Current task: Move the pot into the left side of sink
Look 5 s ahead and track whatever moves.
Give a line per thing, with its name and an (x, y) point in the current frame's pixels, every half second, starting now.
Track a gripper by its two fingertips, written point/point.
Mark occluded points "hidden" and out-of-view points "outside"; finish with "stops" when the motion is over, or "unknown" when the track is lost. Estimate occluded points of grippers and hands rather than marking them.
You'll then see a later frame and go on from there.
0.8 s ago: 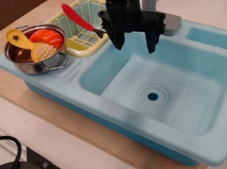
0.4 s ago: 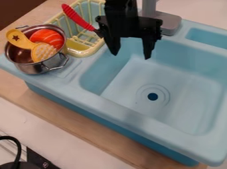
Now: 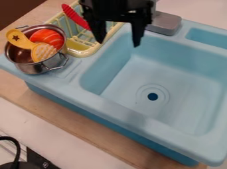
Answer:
steel pot with yellow brush and toy sushi: (36, 49) (36, 49) (36, 49) (36, 49) (37, 49) (38, 49) (57, 48) (81, 47) (104, 52) (127, 66) (150, 79)
black robot gripper: (101, 43)/(136, 47) (80, 43)/(116, 45) (60, 42)/(95, 43) (55, 45)/(89, 45) (60, 50)/(94, 50) (61, 53)/(86, 57) (81, 55)/(98, 59) (107, 58)/(116, 60) (130, 65)/(134, 67) (150, 80)/(155, 82) (170, 95)/(175, 98)

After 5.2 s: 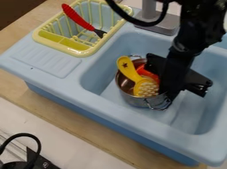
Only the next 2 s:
steel pot with yellow brush and toy sushi: (145, 83) (138, 81) (136, 82) stops
black robot gripper: (166, 98)/(171, 101) (161, 96)/(166, 99) (150, 90)/(172, 95) (146, 75)/(180, 81) (153, 61)/(188, 70)

